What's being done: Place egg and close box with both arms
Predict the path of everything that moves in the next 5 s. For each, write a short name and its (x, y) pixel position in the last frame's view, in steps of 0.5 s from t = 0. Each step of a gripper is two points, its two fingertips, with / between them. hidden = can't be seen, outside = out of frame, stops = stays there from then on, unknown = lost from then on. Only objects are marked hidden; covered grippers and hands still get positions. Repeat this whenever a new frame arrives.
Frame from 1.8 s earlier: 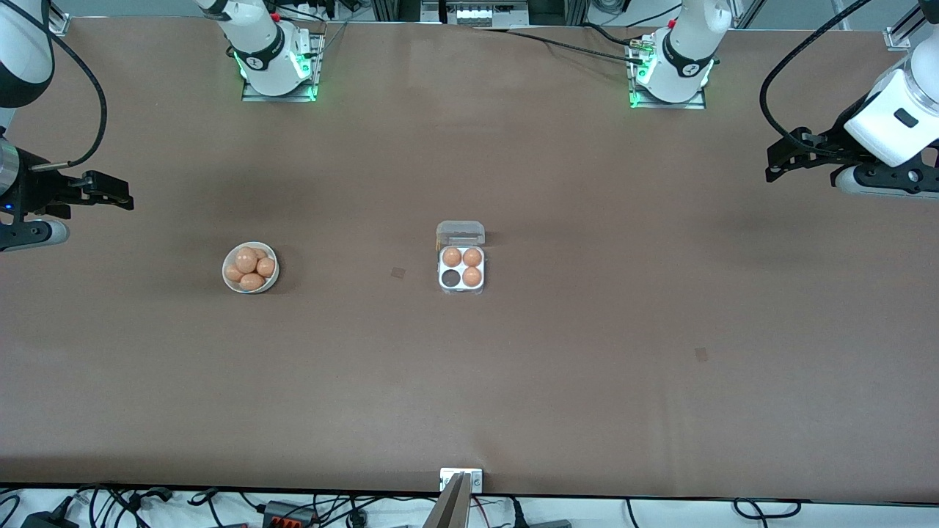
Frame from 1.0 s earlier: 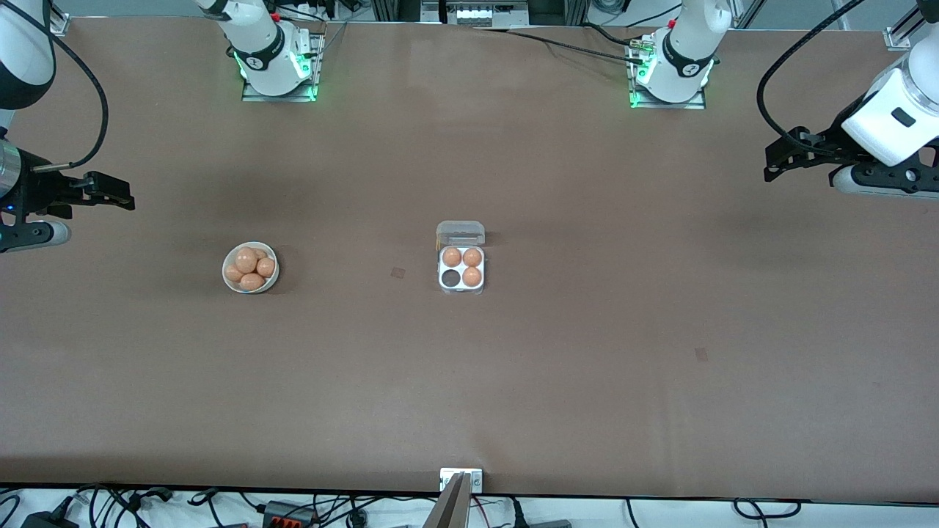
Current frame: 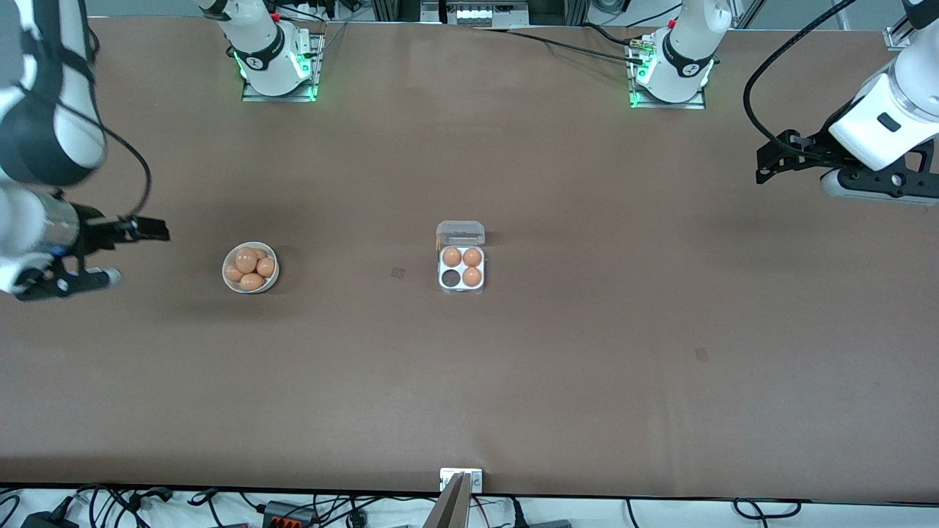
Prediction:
robot's right gripper: (118, 246)/(168, 238) (168, 267)/(211, 263) (207, 266)/(249, 264) (193, 259)/(238, 260) (207, 253)/(251, 259) (217, 253)/(259, 259) (224, 258)/(264, 264) (217, 254)/(257, 260) stops

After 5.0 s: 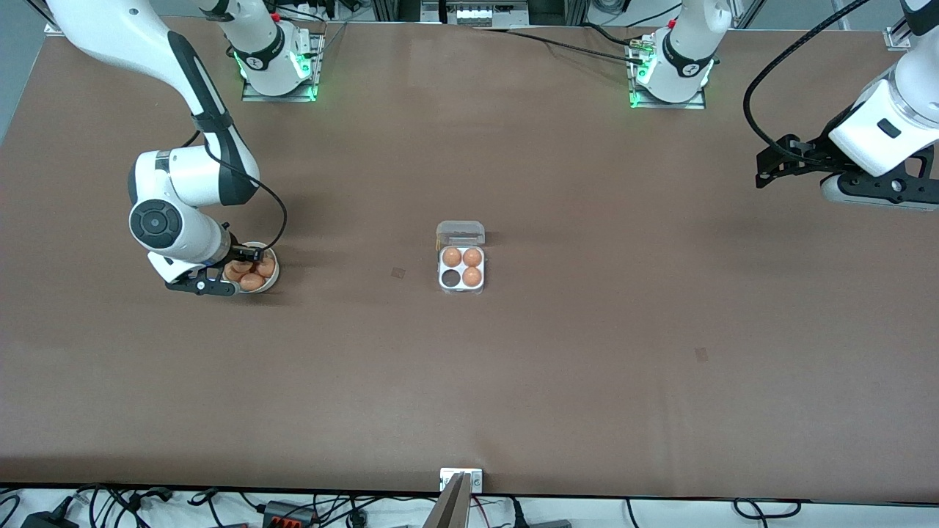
brown egg: (242, 263) (241, 263) (240, 263) (239, 264) (238, 265) (256, 283) (318, 284) (369, 285) (406, 289) (419, 289) (432, 290)
robot's right gripper: (224, 255)/(253, 259) (227, 256)/(252, 259) (226, 259)/(252, 262) (229, 259)/(251, 262) (228, 263)/(248, 266) (239, 281)/(261, 285) (314, 284)/(339, 284) (355, 291)/(380, 292) (396, 291)/(420, 294) (418, 284)/(440, 288) (424, 289)/(446, 293)

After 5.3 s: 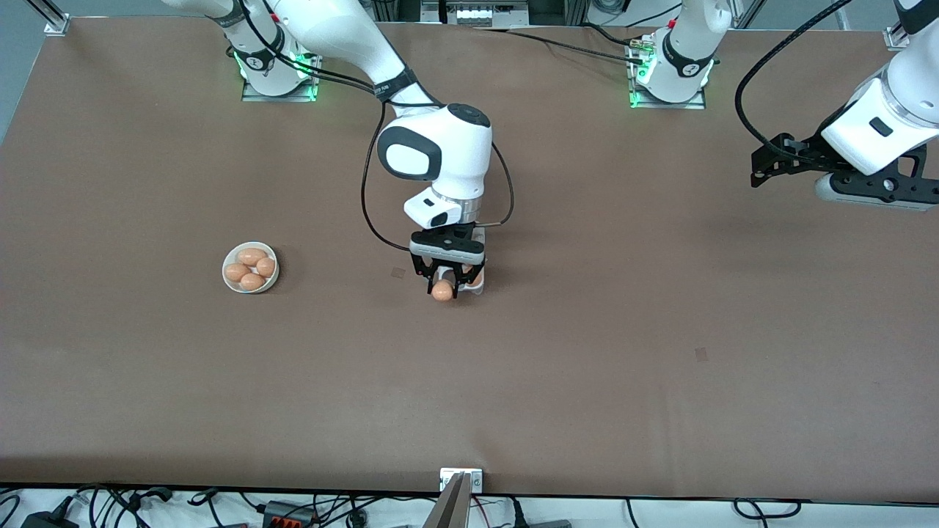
robot's left gripper: (755, 182)/(814, 188) (755, 182)/(814, 188) (756, 182)/(816, 188) (753, 181)/(812, 188) (753, 182)/(813, 188) (754, 182)/(814, 188) (754, 182)/(814, 188) (749, 181)/(809, 188) (720, 179)/(778, 189) (723, 194)/(765, 204) (701, 187)/(705, 188)
robot's right gripper: (431, 292)/(454, 296) (433, 290)/(454, 294) (438, 285)/(459, 289) (437, 285)/(457, 289) (436, 285)/(457, 290) (432, 282)/(465, 290) (421, 290)/(456, 299) (370, 297)/(410, 304) (262, 290)/(310, 288) (151, 251)/(203, 245) (93, 225)/(147, 225)

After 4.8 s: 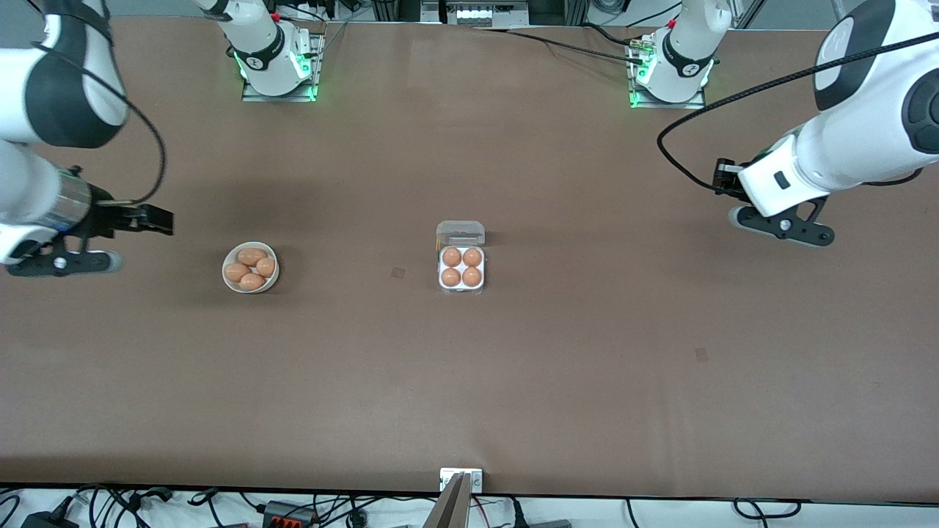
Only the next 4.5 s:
clear plastic egg box lid: (461, 232) (461, 232) (461, 232) (461, 233) (459, 246) (461, 265) stops
robot's left gripper: (718, 188)/(741, 194) (647, 188)/(648, 188) (531, 202)/(532, 202) (471, 206)/(472, 206) (459, 229)/(460, 229) (482, 244)/(483, 244) (581, 239)/(582, 240) (700, 232)/(729, 234) (765, 222)/(823, 223) (751, 194)/(809, 196)
robot's right gripper: (114, 233)/(168, 230) (81, 235)/(135, 234) (96, 235)/(150, 232) (77, 227)/(131, 227) stops

